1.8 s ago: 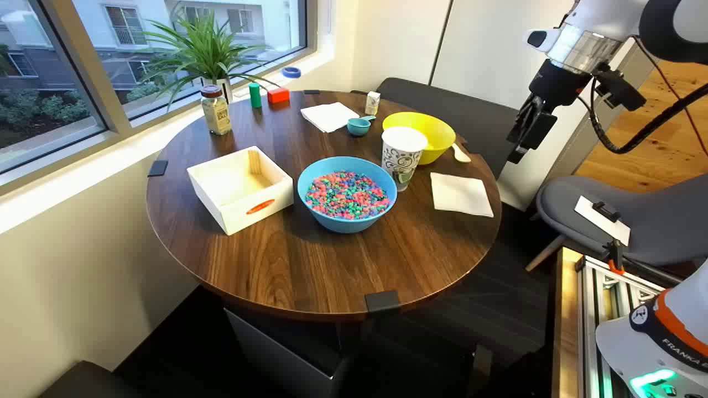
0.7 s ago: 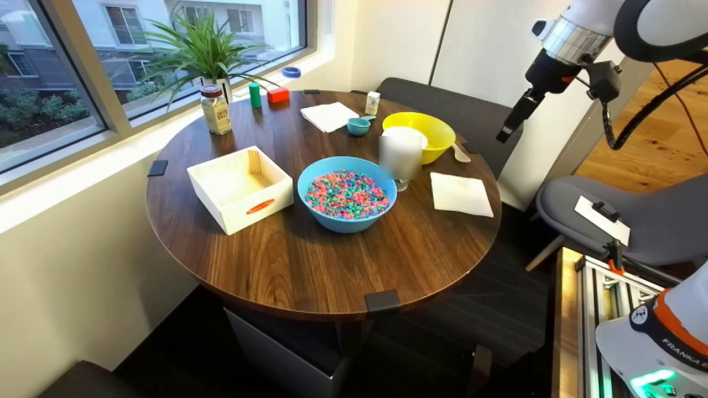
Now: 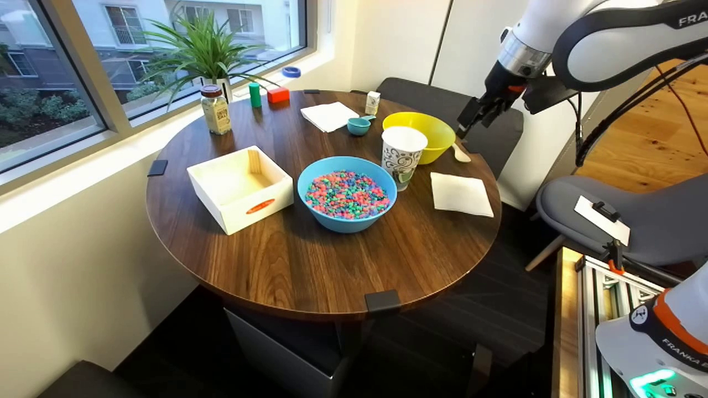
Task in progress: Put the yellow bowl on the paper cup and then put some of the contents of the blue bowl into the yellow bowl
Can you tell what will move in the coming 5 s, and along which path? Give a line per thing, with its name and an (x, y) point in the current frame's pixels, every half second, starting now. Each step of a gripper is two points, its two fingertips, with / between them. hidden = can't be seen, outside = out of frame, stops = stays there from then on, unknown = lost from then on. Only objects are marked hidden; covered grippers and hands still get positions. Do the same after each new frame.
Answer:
gripper: (484, 125)/(461, 136) (479, 123)/(456, 134) (480, 127)/(454, 135) (472, 129)/(445, 133) (458, 133)/(436, 134) (445, 135)/(439, 135) (442, 129)/(439, 128) (440, 116)/(438, 115) (443, 108)/(441, 108) (453, 116)/(441, 113) (453, 121)/(429, 116)

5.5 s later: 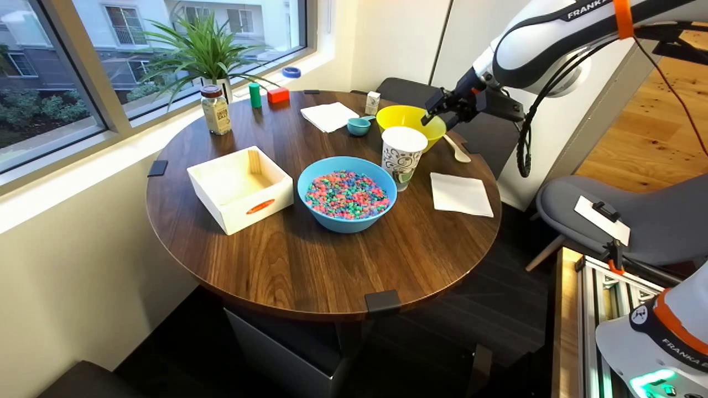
yellow bowl: (412, 129) (408, 126) (405, 122) (403, 115) (406, 93) (406, 84) (411, 93) (413, 103) (414, 111) (416, 116) (415, 122)
gripper: (445, 128)/(423, 124) (432, 130)/(423, 129) (425, 128)/(424, 128) (424, 117)/(423, 116) (425, 95)/(424, 95) (424, 89)/(423, 88) (428, 92)/(427, 92) (429, 102)/(427, 101) (430, 108)/(429, 107) (431, 113)/(430, 112) (431, 116)/(429, 116)

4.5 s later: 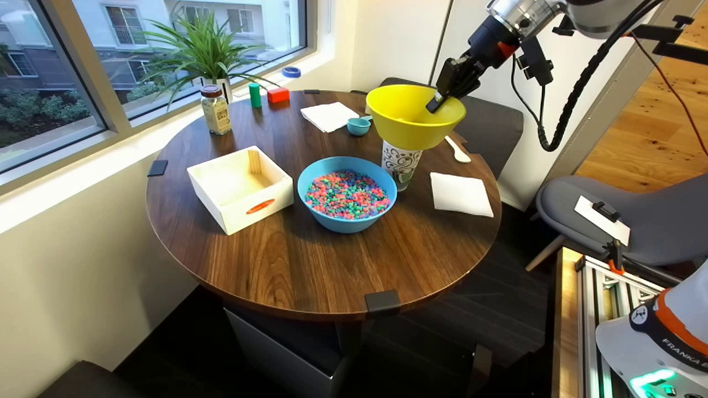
gripper: (431, 112)/(430, 112) (431, 116)/(429, 116) (431, 116)/(430, 116) (435, 117)/(427, 115) (444, 108)/(426, 103) (445, 96)/(428, 92) (445, 96)/(428, 92) (441, 72)/(421, 69) (424, 60)/(400, 69) (384, 97)/(360, 120) (371, 105)/(347, 129)

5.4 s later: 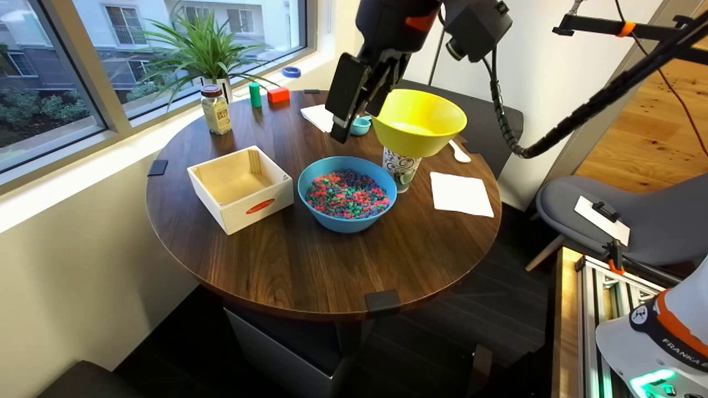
gripper: (371, 112)/(340, 137) (371, 134)/(328, 158) (370, 158)/(322, 180) (370, 175)/(323, 195) (372, 188)/(327, 208) (373, 188)/(328, 207) (373, 191)/(330, 209) (366, 196)/(323, 211) (360, 203)/(328, 214) (346, 208)/(339, 210) (340, 199)/(334, 201)

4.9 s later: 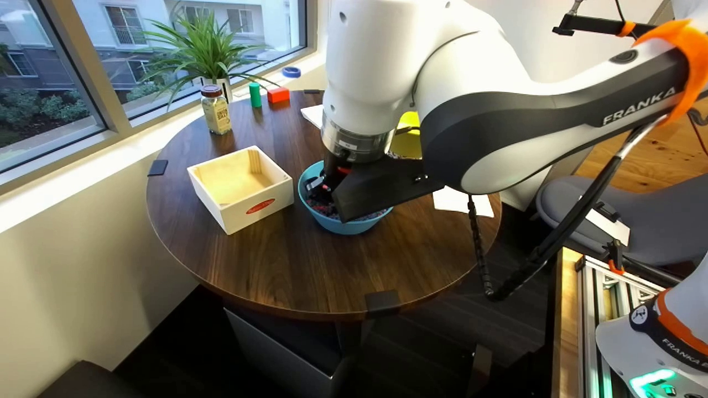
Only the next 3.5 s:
pinch of colorful beads: hidden (330, 181) (347, 144) (365, 106) (386, 104) (403, 103) hidden hidden
gripper: (343, 204)/(337, 206) (332, 178)/(326, 179) (331, 153)/(324, 154) (369, 99)/(362, 100) (395, 87)/(388, 87) (408, 100)/(401, 101) (427, 95)/(395, 99) (455, 66)/(403, 72)

